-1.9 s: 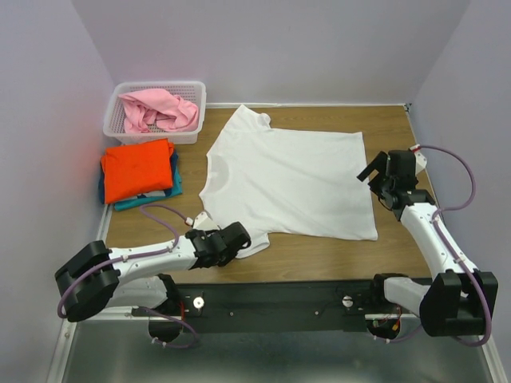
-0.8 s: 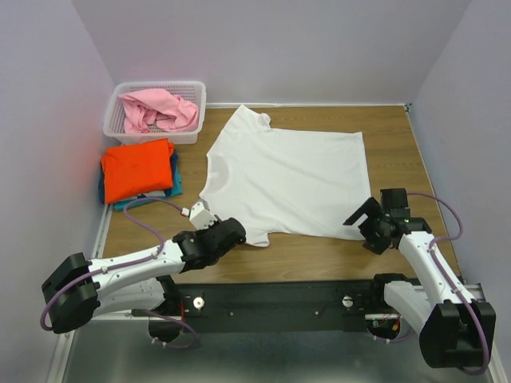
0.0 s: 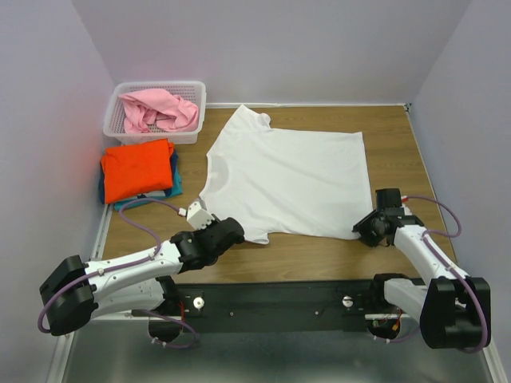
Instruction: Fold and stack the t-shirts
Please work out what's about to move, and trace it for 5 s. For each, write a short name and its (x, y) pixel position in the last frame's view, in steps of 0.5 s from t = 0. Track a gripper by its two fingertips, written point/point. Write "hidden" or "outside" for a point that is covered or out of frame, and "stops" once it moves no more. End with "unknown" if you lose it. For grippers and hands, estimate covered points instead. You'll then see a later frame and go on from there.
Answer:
white t-shirt: (283, 182) (283, 182) (283, 178) (283, 168) (284, 167) stops
robot's left gripper: (231, 233)/(231, 233) (228, 232)/(228, 232) (228, 220)/(228, 220) (222, 191)/(222, 191) (225, 171)/(225, 171) (226, 164)/(226, 164) (228, 160)/(228, 160) (230, 160)/(230, 160) (230, 161)/(230, 161) (224, 159)/(243, 155) (230, 166)/(250, 162)
robot's right gripper: (354, 230)/(361, 238) (359, 234)/(359, 234) (361, 224)/(361, 224) (361, 213)/(361, 213) (360, 203)/(360, 203) (359, 194)/(359, 194) (358, 187)/(358, 187) (356, 183)/(356, 183) (355, 184)/(356, 185) (347, 171)/(367, 186) (350, 166)/(370, 182)

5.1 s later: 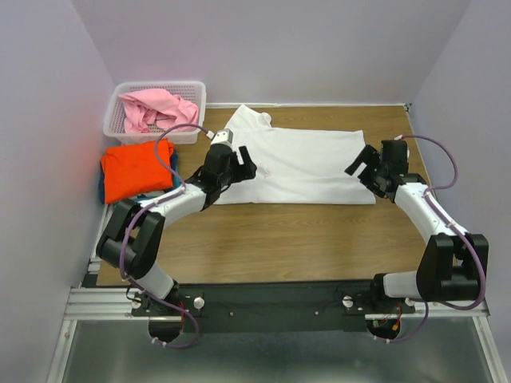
white t-shirt: (284, 164) (284, 164) (284, 164) (284, 164) (284, 164) (284, 164) (284, 164) (284, 164) (282, 178) (280, 191) (276, 200)
robot's left gripper: (235, 169)/(255, 166) (259, 170)/(277, 169) (265, 170)/(283, 170) (264, 165)/(283, 165) (242, 165)/(265, 163) (232, 173)/(255, 170) (235, 167)/(257, 164) (237, 178)/(259, 175) (233, 196)/(255, 191) (238, 225)/(259, 219) (231, 230)/(252, 222)
robot's right gripper: (347, 171)/(367, 186) (345, 176)/(365, 190) (347, 177)/(368, 191) (348, 175)/(369, 189) (339, 172)/(360, 185) (337, 167)/(357, 179) (336, 163)/(358, 173) (307, 184)/(330, 187) (311, 197)/(335, 201) (318, 219)/(342, 225) (321, 220)/(344, 228)

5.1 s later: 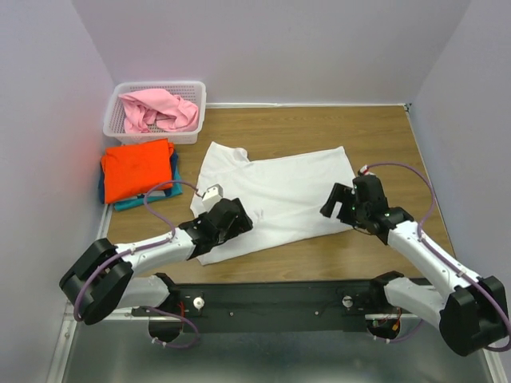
robot's left gripper: (228, 230)/(250, 222) (226, 212)/(249, 204) (220, 211)/(244, 203) (217, 208)/(241, 200) (208, 173)/(232, 164) (215, 124)/(238, 119) (222, 134)/(243, 132) (226, 142)/(239, 141) (233, 142)/(233, 142) (233, 146)/(233, 146) (234, 140)/(234, 140)
robot's right gripper: (322, 210)/(345, 218) (323, 199)/(347, 208) (326, 209)/(349, 220) (329, 226)/(351, 240) (331, 195)/(354, 209) (333, 170)/(357, 184) (336, 173)/(361, 185) (335, 178)/(360, 189) (336, 178)/(360, 190) (347, 165)/(369, 178) (348, 159)/(365, 169)

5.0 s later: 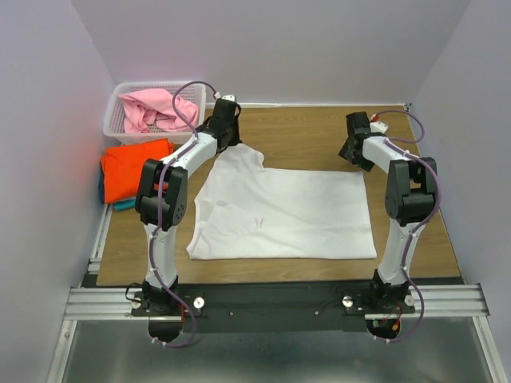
white t-shirt: (279, 210) (279, 210) (279, 210) (279, 210) (279, 211) (282, 216) (283, 223) stops
robot's left gripper: (234, 140)/(234, 140) (235, 146)/(235, 146) (236, 144)/(236, 144) (235, 145)/(235, 145) (234, 154)/(234, 154) (228, 170)/(228, 170) (221, 187)/(221, 187) (214, 198)/(214, 198) (214, 212)/(214, 212) (219, 223)/(219, 223) (216, 229)/(217, 228)
robot's right gripper: (348, 159)/(365, 169) (354, 162)/(365, 168) (360, 169)/(363, 170) (362, 172)/(362, 172) (365, 173)/(365, 173) (369, 177)/(369, 177) (373, 182)/(373, 182) (372, 189)/(372, 189) (371, 193)/(371, 193) (370, 196)/(370, 196) (365, 198)/(378, 206)

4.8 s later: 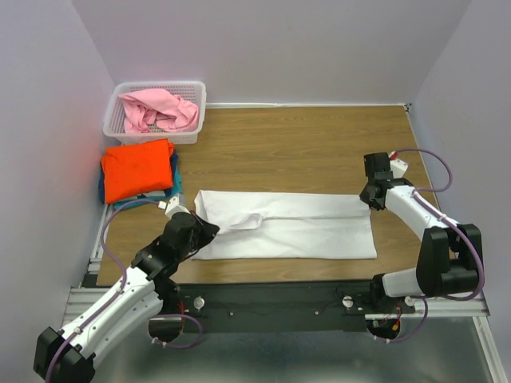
white t-shirt: (283, 226) (283, 226) (283, 226) (283, 226) (283, 226) (285, 227) (286, 227) (286, 227) (287, 226) (293, 214) (292, 208)
robot's left gripper: (218, 227)/(218, 227) (210, 233)/(223, 224) (213, 221)/(233, 211) (216, 208)/(237, 200) (216, 211)/(236, 203) (214, 210)/(235, 202) (213, 211)/(233, 202) (220, 205)/(241, 199) (230, 228)/(251, 222) (234, 192)/(254, 185) (254, 161)/(274, 157)
robot's right gripper: (369, 201)/(372, 202) (363, 190)/(386, 205) (328, 179)/(349, 188) (258, 210)/(271, 205) (234, 227)/(244, 219) (241, 240)/(252, 231) (248, 235)/(261, 225) (295, 196)/(318, 200) (326, 198)/(348, 210) (321, 211)/(343, 222) (293, 234)/(315, 240)

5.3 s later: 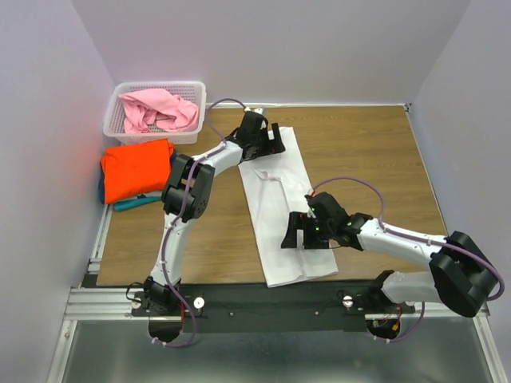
robot's left gripper: (263, 153)/(283, 150) (274, 147)/(294, 144) (272, 146)/(292, 143) (267, 137)/(287, 134) (252, 138)/(278, 137) (231, 201)/(253, 197) (244, 250)/(265, 248) (246, 269)/(265, 267) (256, 270)/(259, 270) stops
robot's right gripper: (282, 246)/(304, 247) (272, 244)/(294, 244) (272, 240)/(294, 240) (277, 222)/(300, 222) (294, 211)/(318, 215) (299, 218)/(323, 222) (301, 225)/(326, 229) (306, 230)/(331, 235) (306, 231)/(331, 236) (309, 245)/(334, 249) (309, 261)/(331, 265)

